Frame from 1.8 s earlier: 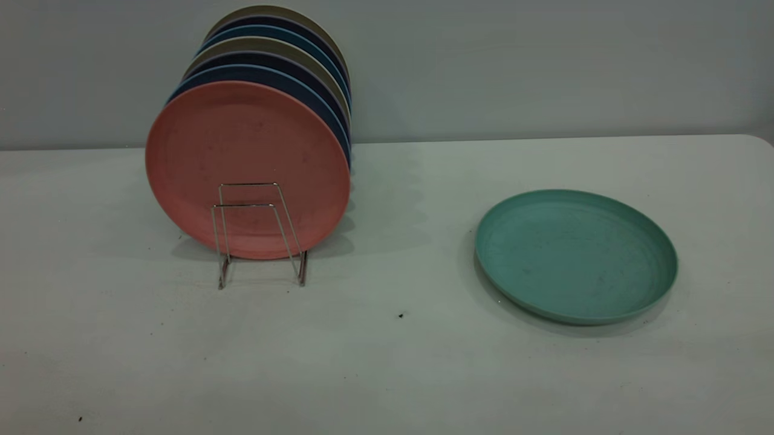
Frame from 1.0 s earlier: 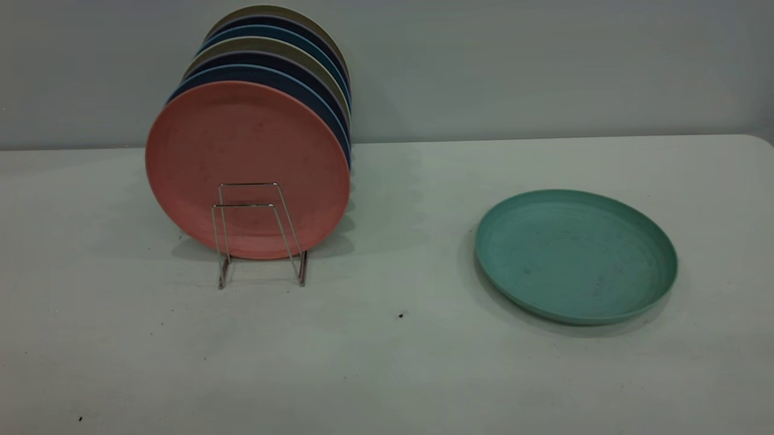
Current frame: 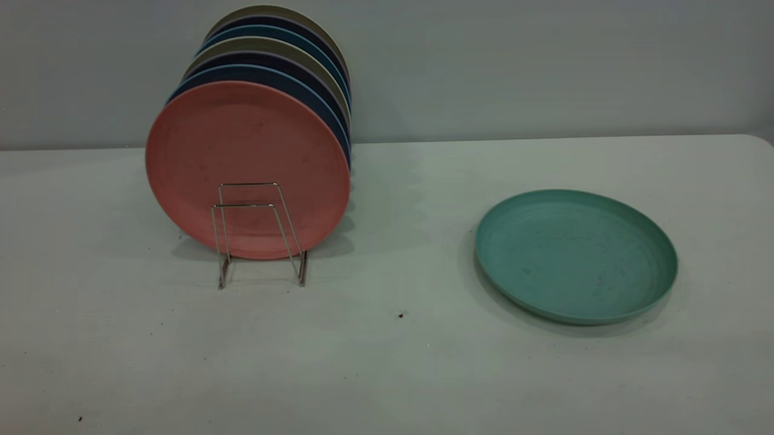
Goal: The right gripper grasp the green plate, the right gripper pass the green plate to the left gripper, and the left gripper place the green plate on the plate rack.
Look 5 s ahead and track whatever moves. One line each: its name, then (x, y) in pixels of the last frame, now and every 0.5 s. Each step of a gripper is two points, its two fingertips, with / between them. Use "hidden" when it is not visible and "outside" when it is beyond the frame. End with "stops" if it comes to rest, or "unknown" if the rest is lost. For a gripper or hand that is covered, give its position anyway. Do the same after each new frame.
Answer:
green plate: (576, 256) (576, 256) (576, 256) (576, 256) (576, 256) (576, 256) (561, 250) (542, 243) (492, 233) (416, 221) (343, 201)
robot's left gripper: outside outside outside outside outside outside outside (98, 107)/(135, 87) (228, 163)/(261, 142) (256, 215)/(288, 197) (277, 210)/(294, 200)
robot's right gripper: outside outside outside (670, 158)/(707, 167) (692, 231)/(721, 246) (662, 258)/(687, 275) (637, 273)/(643, 276) (661, 223)/(661, 223) (549, 198)/(550, 198) (504, 183)/(505, 183) (439, 168)/(442, 170)

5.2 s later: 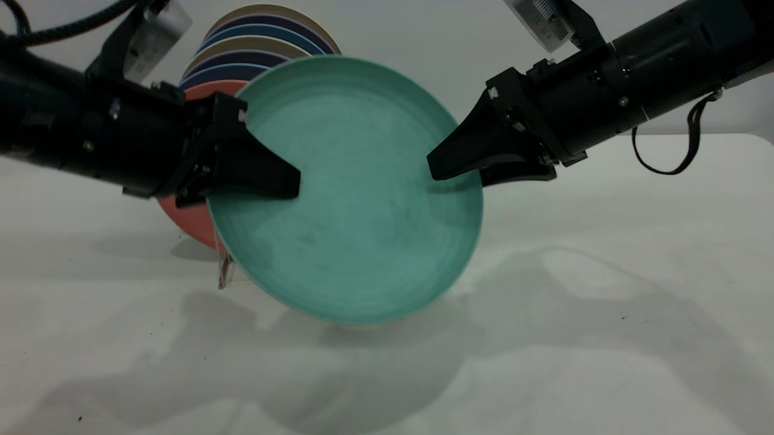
green plate: (345, 190) (285, 185) (208, 82) (217, 92) (224, 111) (223, 163) (230, 187) (233, 193) stops
robot's left gripper: (286, 190)/(295, 186) (251, 161)/(256, 166) (197, 19)/(197, 30) (207, 14)/(206, 25) (219, 64)/(218, 74) (221, 121)/(219, 131) (222, 111)/(217, 138) (182, 78)/(172, 110) (57, 80)/(98, 84) outside outside
robot's right gripper: (434, 168)/(455, 179) (538, 158)/(566, 180) (598, 172)/(624, 189) (599, 174)/(625, 190) (599, 175)/(626, 192) (600, 177)/(627, 194) (602, 178)/(630, 194) (602, 178)/(630, 194) (603, 178)/(642, 179) outside outside

